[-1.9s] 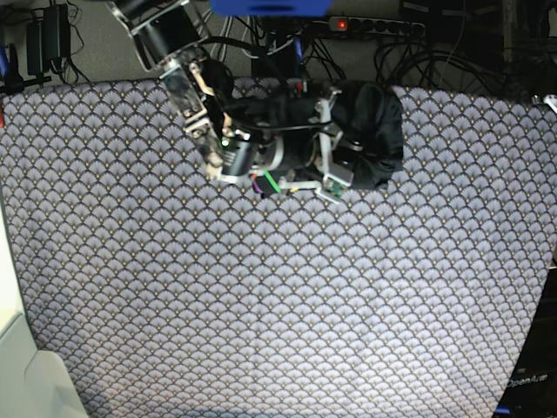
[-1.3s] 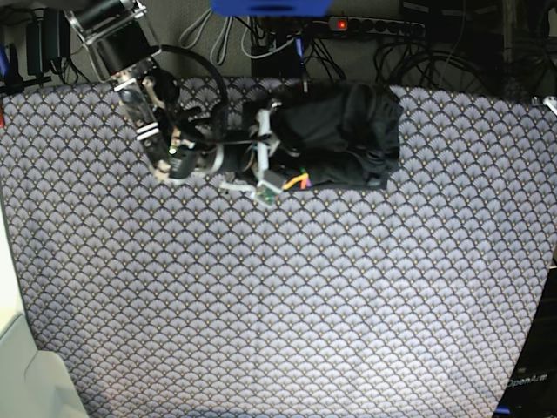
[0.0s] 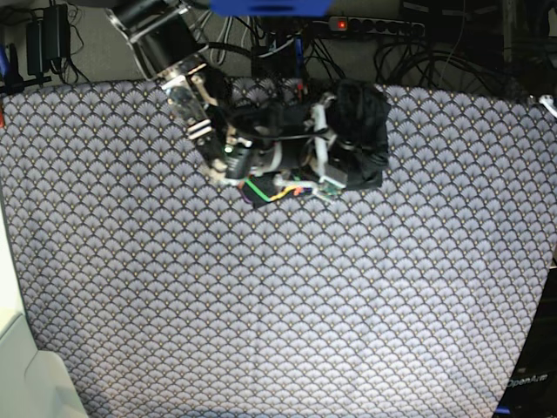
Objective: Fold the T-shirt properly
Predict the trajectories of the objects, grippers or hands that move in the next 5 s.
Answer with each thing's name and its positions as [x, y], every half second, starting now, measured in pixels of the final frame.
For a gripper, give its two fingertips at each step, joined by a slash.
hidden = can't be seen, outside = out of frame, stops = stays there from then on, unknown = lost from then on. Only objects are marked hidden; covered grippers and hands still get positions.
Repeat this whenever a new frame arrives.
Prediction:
black T-shirt with colorful lines: [308, 142] [308, 142] [308, 142] [308, 142] [308, 142] [308, 142] [308, 142] [308, 142] [307, 142] [301, 150] [284, 165]
robot's left gripper: outside [479, 116]/[479, 116] [443, 129]/[414, 119] [466, 136]/[440, 133] [399, 156]/[378, 157] [395, 148]/[373, 151] [388, 148]/[364, 150] [378, 156]/[356, 161] [361, 158]/[343, 161] [356, 163]/[350, 164] [327, 204]/[320, 201]
robot's right gripper: [350, 135]/[342, 147] [372, 148]/[365, 161] [313, 152]/[307, 165] [298, 166]/[291, 179] [297, 166]/[290, 180] [290, 165]/[283, 179] [286, 165]/[279, 178] [278, 165]/[271, 178] [271, 175]/[264, 188] [219, 218]/[208, 229] [143, 219]/[131, 228]

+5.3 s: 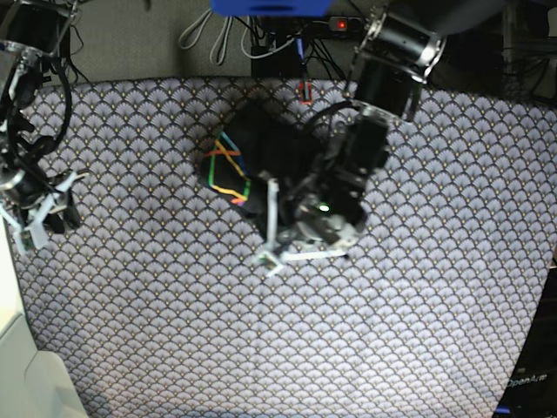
black T-shirt with colorful lines: [268, 172] [240, 183] [237, 185] [236, 191] [236, 200] stops
robot's left gripper: [294, 222]/[288, 217] [235, 234]/[233, 226] [233, 230]/[231, 222] [227, 237]/[225, 229] [223, 274]/[208, 224] [331, 306]/[281, 277] [430, 225]/[416, 222] [430, 187]/[430, 187] [435, 170]/[435, 170] [436, 164]/[436, 164] [436, 158]/[435, 158]
robot's right gripper: [80, 222]/[67, 227] [42, 181]/[29, 183] [32, 169]/[20, 170] [32, 165]/[20, 166] [33, 165]/[21, 166] [75, 165]/[63, 169] [186, 200]/[174, 212] [266, 192]/[257, 204] [278, 212]/[269, 221] [269, 263]/[260, 270] [254, 275]/[244, 280]

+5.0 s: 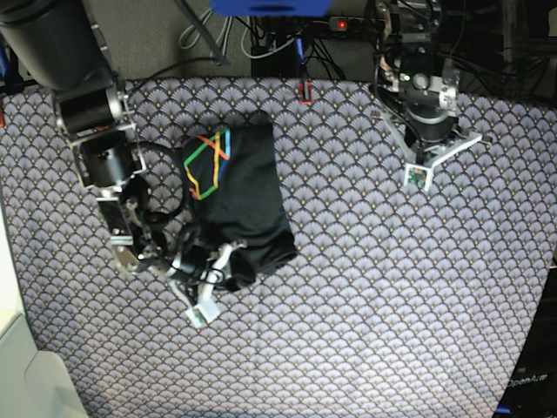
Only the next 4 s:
robot's left gripper: [436, 158]/[435, 158] [430, 168]/[430, 168] [421, 148]/[421, 148] [421, 114]/[420, 114] [438, 58]/[438, 58] [419, 3]/[419, 3] outside [391, 20]/[391, 20] [397, 29]/[397, 29]
robot's right gripper: [254, 275]/[244, 280] [253, 234]/[243, 245] [209, 198]/[199, 205] [178, 183]/[167, 193] [72, 108]/[71, 109] [51, 32]/[50, 32] [99, 12]/[98, 12] [117, 20]/[116, 20] [108, 21]/[107, 21]

